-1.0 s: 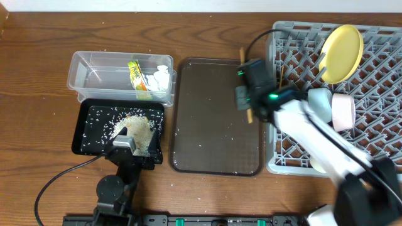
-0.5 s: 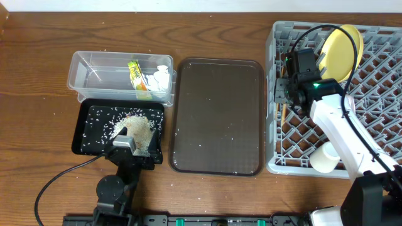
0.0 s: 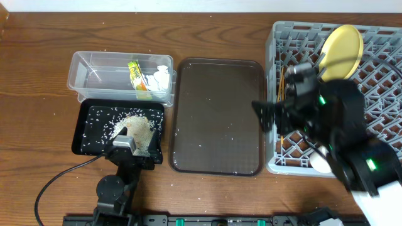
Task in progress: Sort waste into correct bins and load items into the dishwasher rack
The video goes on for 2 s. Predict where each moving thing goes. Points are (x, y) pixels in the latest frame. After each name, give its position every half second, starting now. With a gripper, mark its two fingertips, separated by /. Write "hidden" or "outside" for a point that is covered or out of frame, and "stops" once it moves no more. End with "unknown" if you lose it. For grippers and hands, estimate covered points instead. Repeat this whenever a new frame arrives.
robot's right gripper: (252, 105)/(285, 93) (273, 151)/(307, 133) (311, 143)/(352, 143) (295, 135)/(329, 134) (294, 128)/(327, 128)

